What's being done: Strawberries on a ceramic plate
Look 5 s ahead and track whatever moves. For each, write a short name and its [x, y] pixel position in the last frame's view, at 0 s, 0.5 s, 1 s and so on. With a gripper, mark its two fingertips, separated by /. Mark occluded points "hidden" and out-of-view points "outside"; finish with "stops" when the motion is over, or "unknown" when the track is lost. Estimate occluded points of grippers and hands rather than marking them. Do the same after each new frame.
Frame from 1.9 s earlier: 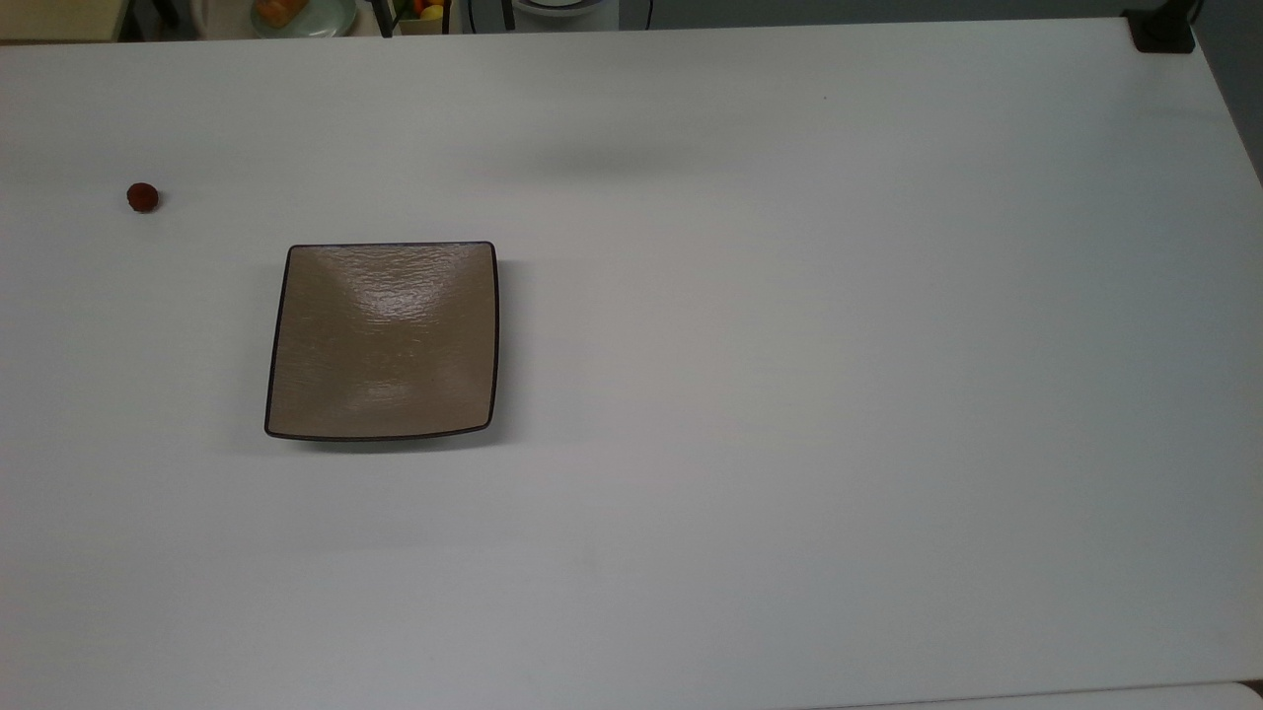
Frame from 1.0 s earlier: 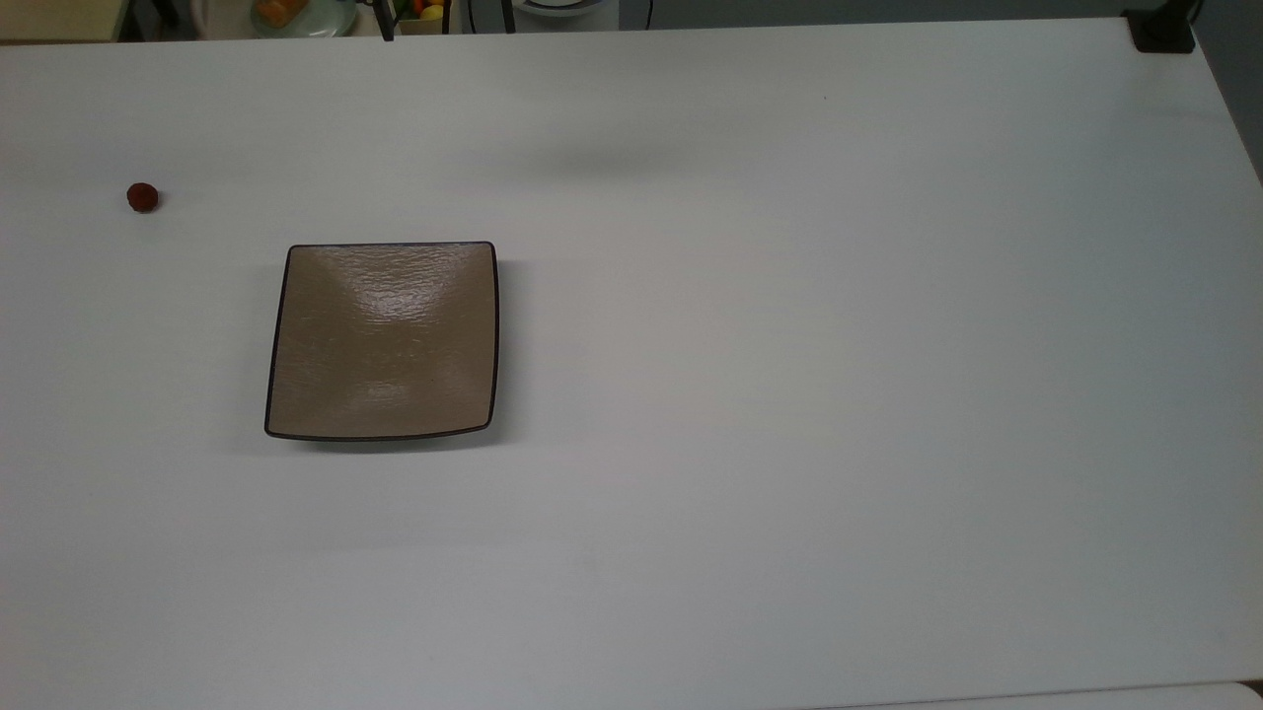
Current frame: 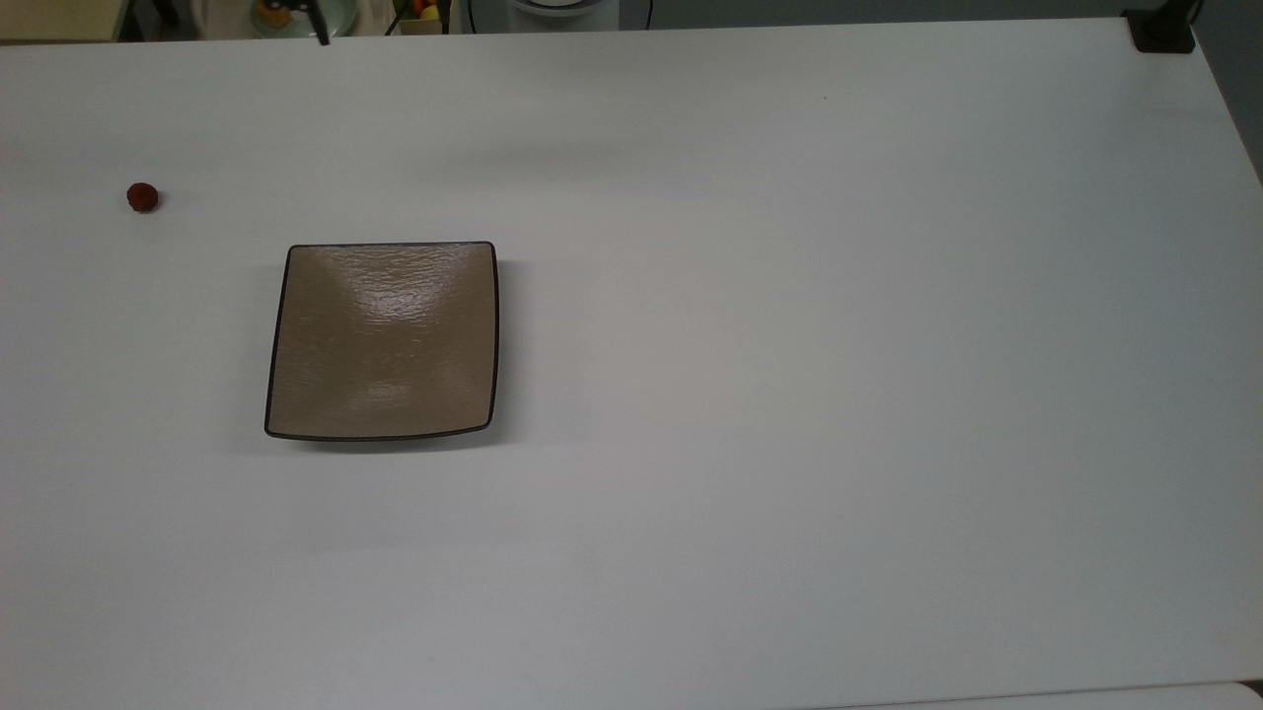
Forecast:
gripper: [329, 40]/[436, 20] [268, 61]/[373, 36] [200, 84]/[305, 59] [165, 99]/[266, 74] [149, 119]/[246, 94] [124, 153]/[217, 128] [112, 176]/[204, 153] [100, 196]/[188, 171] [113, 220]/[196, 193] [109, 214]/[178, 189] [113, 206]/[164, 186]

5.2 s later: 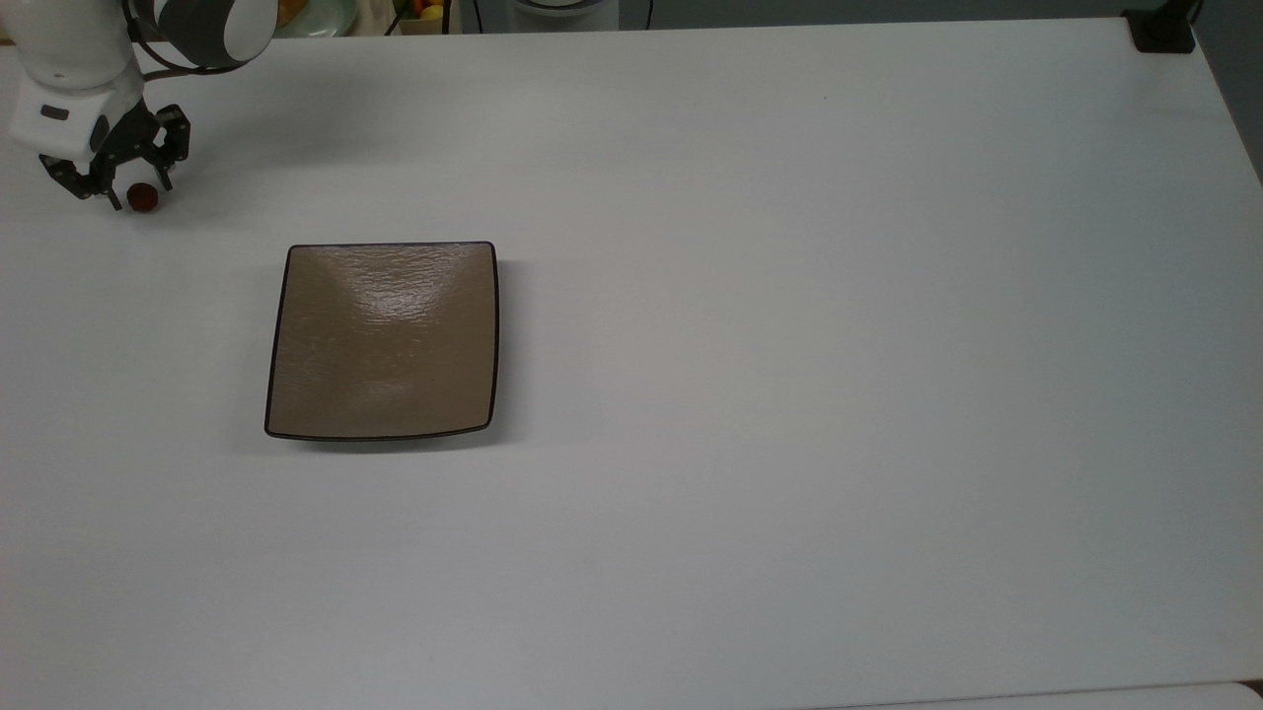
red strawberry: [142, 197] [142, 197] [144, 197] [144, 197] [130, 173] [158, 132] [262, 189] [334, 280] [378, 341] [393, 357] [397, 357]
gripper: [117, 206]/[163, 188] [119, 207]/[165, 189] [130, 205]/[156, 194] [130, 205]/[156, 195] [117, 183]/[145, 172] [149, 141]/[180, 131] [255, 188]/[287, 183] [322, 282]/[354, 279] [367, 342]/[398, 338] [382, 360]/[411, 355] [376, 359]/[419, 352]

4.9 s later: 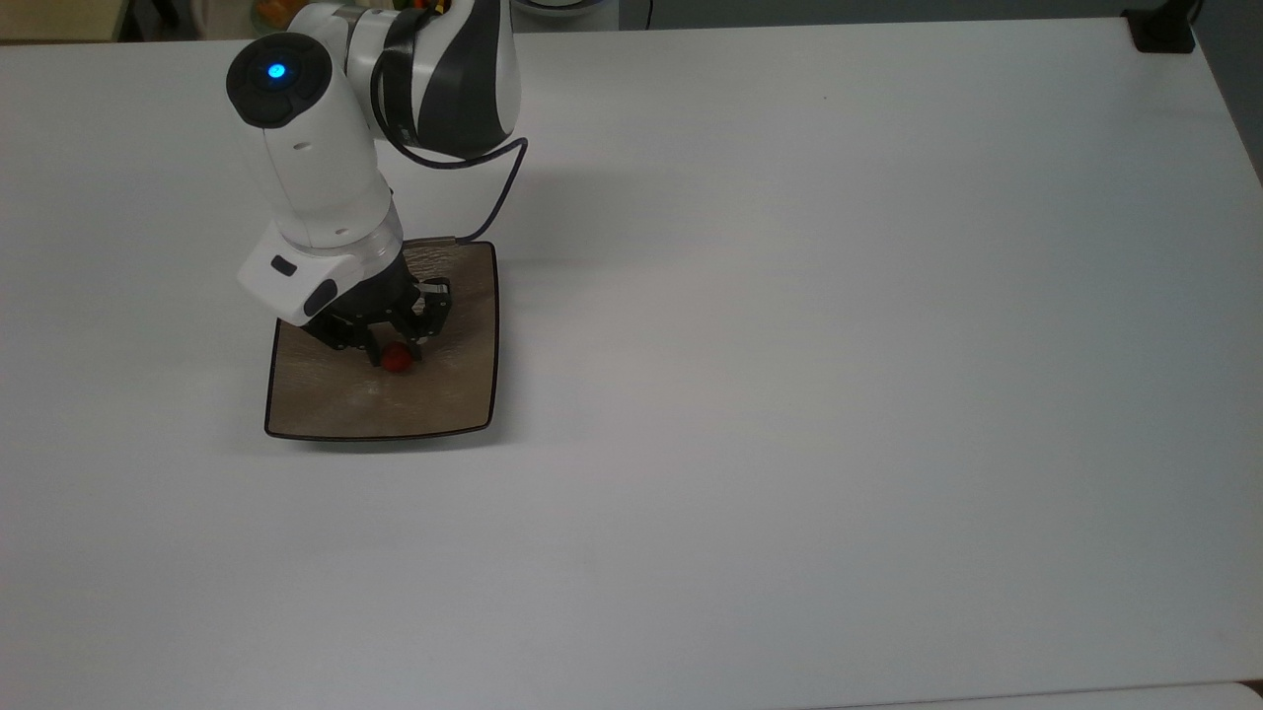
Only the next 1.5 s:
gripper: [380, 359]/[414, 354] [350, 355]/[437, 342] [327, 285]/[424, 271] [347, 93]/[454, 78]

